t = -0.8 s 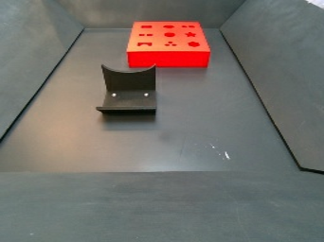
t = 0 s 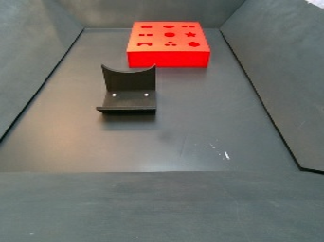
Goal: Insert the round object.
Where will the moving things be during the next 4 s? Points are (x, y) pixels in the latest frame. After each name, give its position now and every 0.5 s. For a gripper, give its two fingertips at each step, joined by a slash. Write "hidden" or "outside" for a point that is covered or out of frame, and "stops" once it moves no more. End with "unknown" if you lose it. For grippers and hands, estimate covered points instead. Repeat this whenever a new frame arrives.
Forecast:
green cylinder peg: hidden hidden hidden (167, 2) (168, 9) (171, 15) (170, 17) (169, 20) (168, 26)
robot gripper: outside outside outside outside outside (165, 8)/(178, 9) (164, 12)/(177, 12) (163, 16)/(176, 16) (162, 23)/(175, 23)

